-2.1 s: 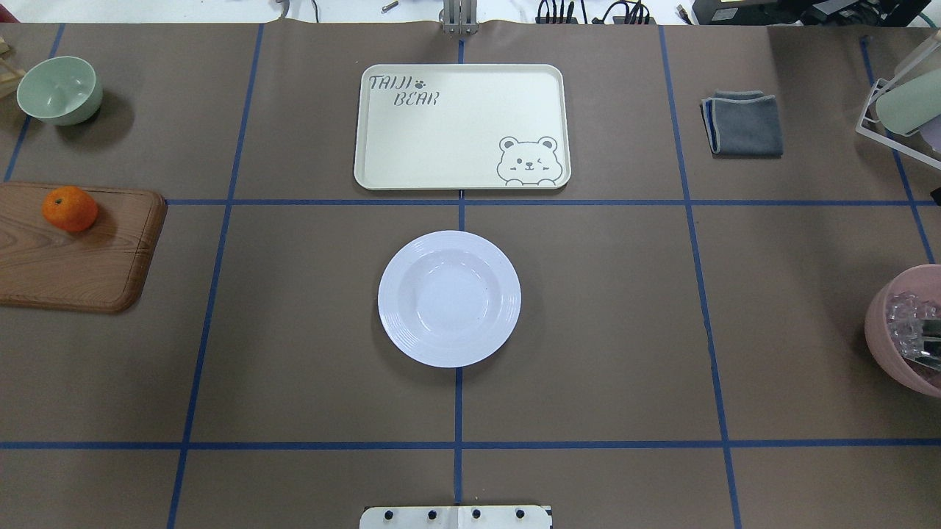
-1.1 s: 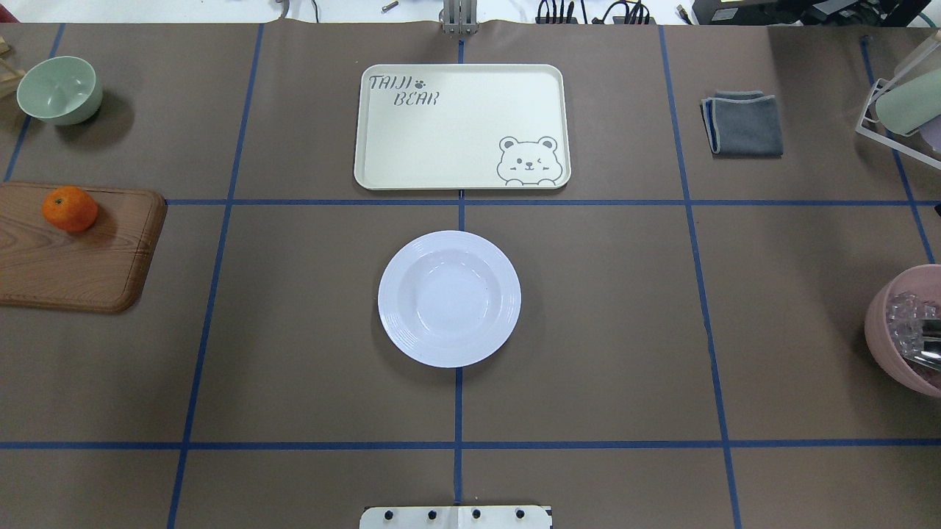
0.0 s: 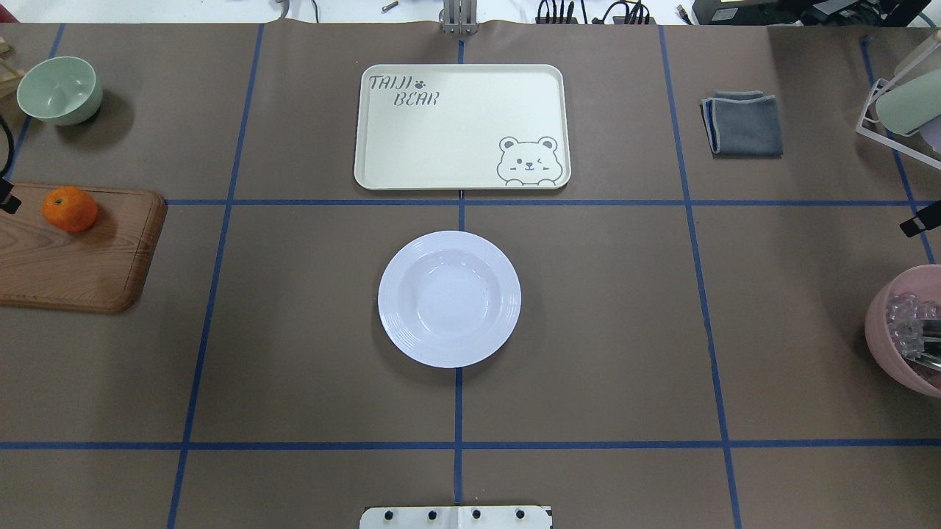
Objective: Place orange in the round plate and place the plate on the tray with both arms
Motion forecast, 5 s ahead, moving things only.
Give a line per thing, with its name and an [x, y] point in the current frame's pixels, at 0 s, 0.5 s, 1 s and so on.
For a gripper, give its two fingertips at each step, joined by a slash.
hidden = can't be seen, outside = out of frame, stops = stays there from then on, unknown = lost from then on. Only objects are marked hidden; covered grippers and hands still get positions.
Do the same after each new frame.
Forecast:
orange: [69, 209] [69, 209] [69, 209] [69, 209] [69, 209] [71, 210] [98, 191] [189, 202] [335, 251] [418, 272] [439, 287]
robot's left gripper: outside/[12, 208] [13, 197]/[62, 211] [33, 202]/[81, 216] [44, 195]/[92, 210] [50, 202]/[98, 216] [54, 206]/[97, 219] [81, 190]/[120, 197] [177, 207]/[219, 203] [326, 261]/[369, 254] [399, 275]/[443, 269] [417, 289]/[459, 284]
robot's right gripper: [908, 229]/outside [887, 236]/[928, 216] [881, 235]/[921, 214] [878, 236]/[918, 215] [876, 237]/[915, 216] [873, 237]/[913, 216] [872, 236]/[912, 215] [872, 236]/[911, 214] [869, 233]/[909, 211] [860, 232]/[900, 211] [857, 232]/[897, 211]

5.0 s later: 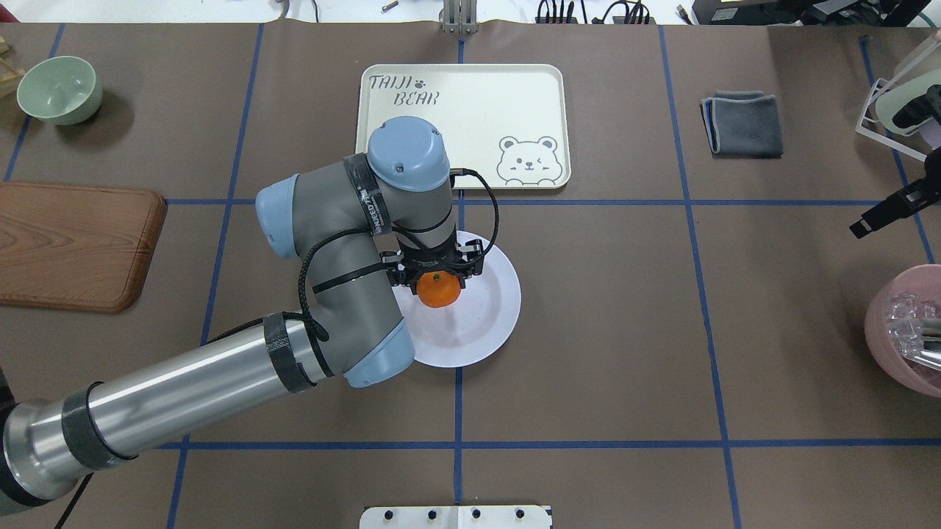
robot's left gripper: [417, 287]/[459, 282] [421, 293]/[463, 288] [425, 295]/[467, 289] [427, 297]/[469, 292] [428, 296]/[471, 291] [422, 289]/[476, 282] [364, 268]/[420, 260] [287, 235]/[345, 229] [220, 220]/[277, 220] [211, 219]/[268, 219] [210, 219]/[267, 219]
robot's right gripper: [857, 232]/[897, 211] [856, 233]/[896, 212] [855, 233]/[895, 213] [855, 234]/[895, 213] [855, 233]/[895, 213] [847, 226]/[888, 206] [777, 216]/[823, 205] [643, 247]/[690, 248] [533, 278]/[576, 294] [514, 277]/[547, 302] [504, 280]/[535, 307]

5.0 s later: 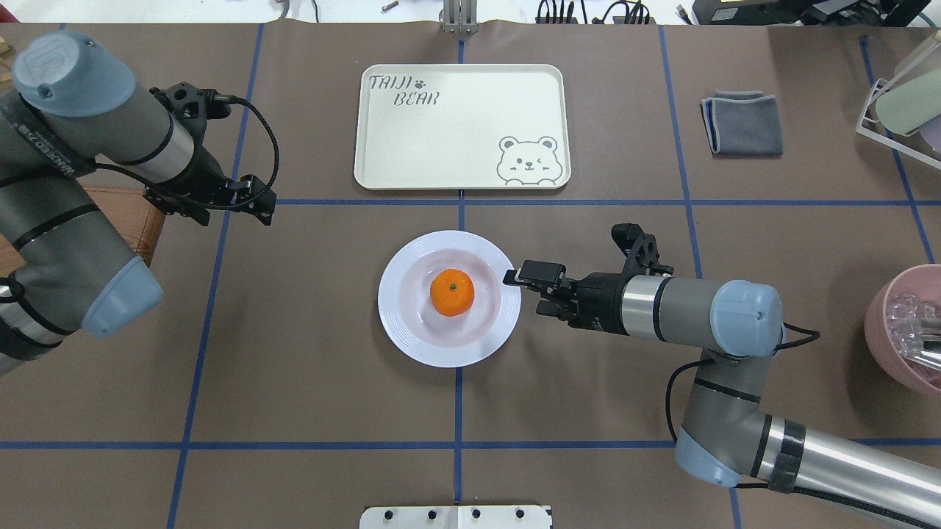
orange: [451, 292] [451, 292] [451, 292] [451, 292] [444, 287] [435, 270] [424, 240] [432, 172] [441, 104] [447, 106] [452, 107]
white round plate: [450, 298] [450, 298] [450, 298] [450, 298] [441, 293] [438, 278] [441, 253] [443, 186] [444, 118] stops
robot's right gripper: [506, 279]/[537, 306] [490, 288]/[521, 315] [484, 296]/[516, 321] [483, 302]/[510, 322] [488, 308]/[496, 314] [485, 281]/[487, 284] [488, 257]/[489, 258] [484, 209]/[484, 211] [473, 140]/[473, 142] [476, 128]/[476, 130] [462, 138]/[466, 164]

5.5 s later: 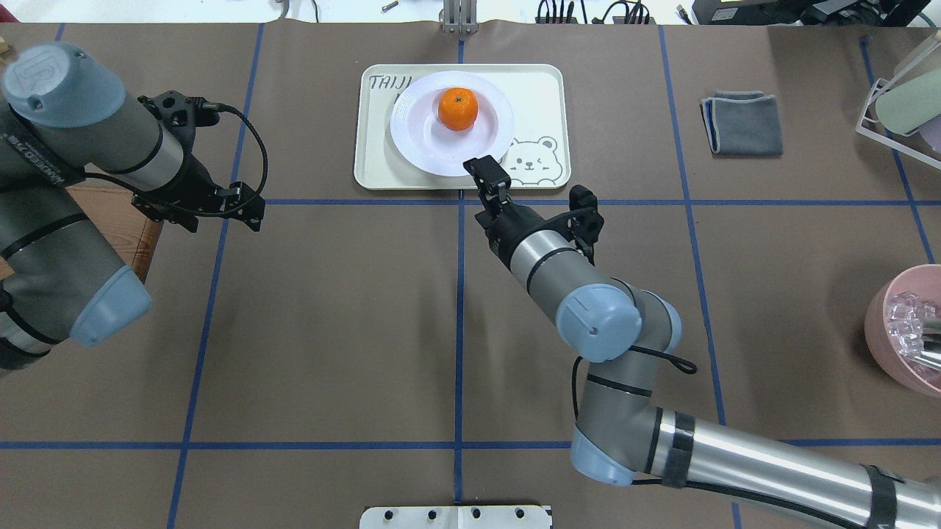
robot's left gripper: [199, 225]/[256, 225] [196, 222]/[254, 223] [151, 196]/[208, 202] [35, 166]/[93, 184] outside/[2, 162] outside outside outside outside outside outside
robot's right gripper: [469, 165]/[481, 211] [526, 195]/[558, 227] [635, 171]/[679, 182] [762, 159]/[810, 149] [914, 165]/outside outside outside outside outside outside outside

